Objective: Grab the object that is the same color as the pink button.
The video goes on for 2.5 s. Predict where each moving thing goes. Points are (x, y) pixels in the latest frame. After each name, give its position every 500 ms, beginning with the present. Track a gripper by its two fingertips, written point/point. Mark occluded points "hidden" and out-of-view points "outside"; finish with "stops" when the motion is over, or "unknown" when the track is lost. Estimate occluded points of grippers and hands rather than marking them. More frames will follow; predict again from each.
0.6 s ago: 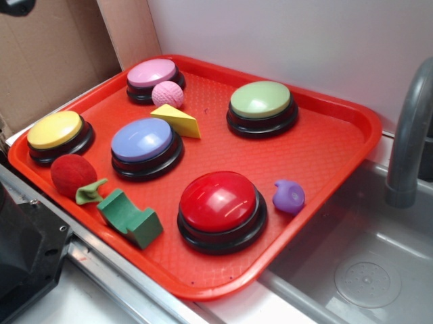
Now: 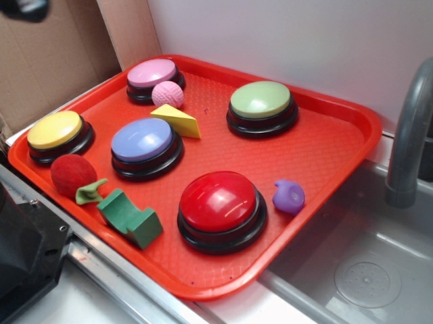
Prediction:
robot's right gripper: (8, 15)/(47, 21) (95, 36)/(151, 25) (144, 70)/(192, 56) (154, 95)/(198, 84) (154, 102)/(192, 93) (157, 95)/(184, 92)

